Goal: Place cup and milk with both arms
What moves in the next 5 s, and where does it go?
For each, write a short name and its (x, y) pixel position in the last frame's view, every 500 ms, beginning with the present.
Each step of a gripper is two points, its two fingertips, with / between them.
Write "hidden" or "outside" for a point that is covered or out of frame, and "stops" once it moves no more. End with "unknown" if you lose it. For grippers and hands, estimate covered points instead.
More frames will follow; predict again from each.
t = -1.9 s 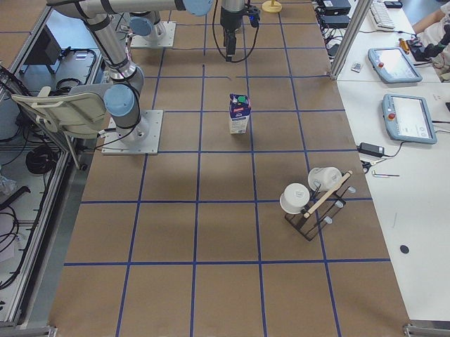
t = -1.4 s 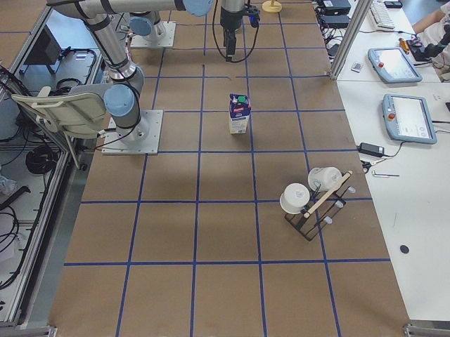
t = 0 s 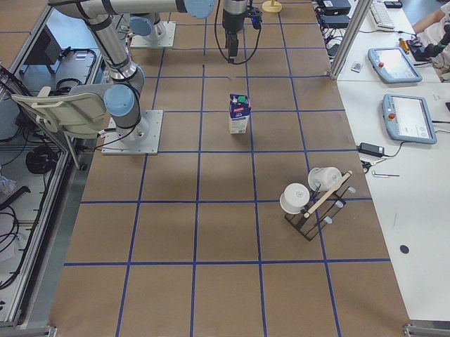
robot's left gripper: outside outside outside (240, 1)/(238, 9) (240, 12)/(236, 20) (238, 17)/(234, 23) (237, 15)/(233, 22) (235, 12)/(233, 20) (232, 13)/(231, 21) (231, 21)/(231, 21) (237, 28)/(237, 28)
robot's right gripper: (228, 49)/(230, 63) (236, 63)/(239, 77) (238, 57)/(237, 72) (234, 50)/(234, 64) (235, 54)/(236, 68) (242, 69)/(244, 85) (247, 85)/(250, 100) (245, 92)/(249, 107) (241, 96)/(245, 112) stops

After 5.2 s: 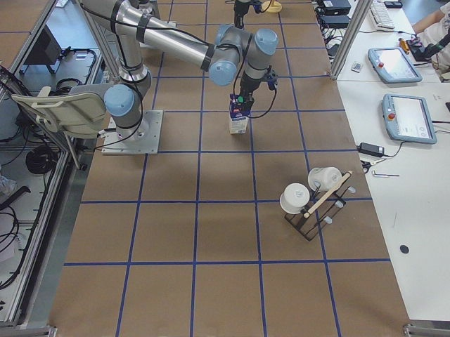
blue and white milk carton: (239, 114) (242, 113) (243, 110) (240, 99) (234, 91) (225, 84) (216, 77) (212, 75) stops
robot's left gripper: (236, 35)/(236, 36) (218, 57)/(218, 57) (207, 64)/(207, 64) (210, 54)/(210, 60) (228, 12)/(228, 22) outside outside stops
robot's right gripper: (241, 98)/(243, 111) (243, 99)/(244, 106) (248, 96)/(249, 102) (245, 86)/(246, 92) (236, 71)/(237, 77) (228, 58)/(228, 64) (218, 57)/(218, 63) (213, 58)/(213, 63) (212, 57)/(212, 63) (212, 59)/(211, 65) (220, 49)/(219, 62)

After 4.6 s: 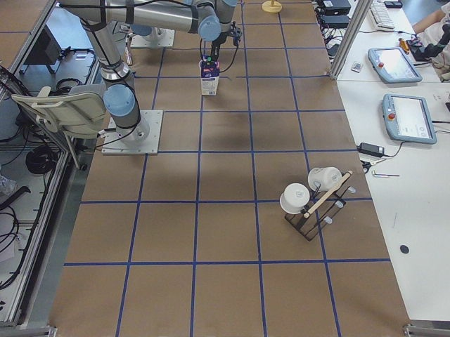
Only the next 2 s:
robot's right gripper: (213, 58)/(212, 65) (224, 45)/(224, 58) (236, 34)/(237, 47) (240, 41)/(241, 55) (240, 42)/(241, 55)

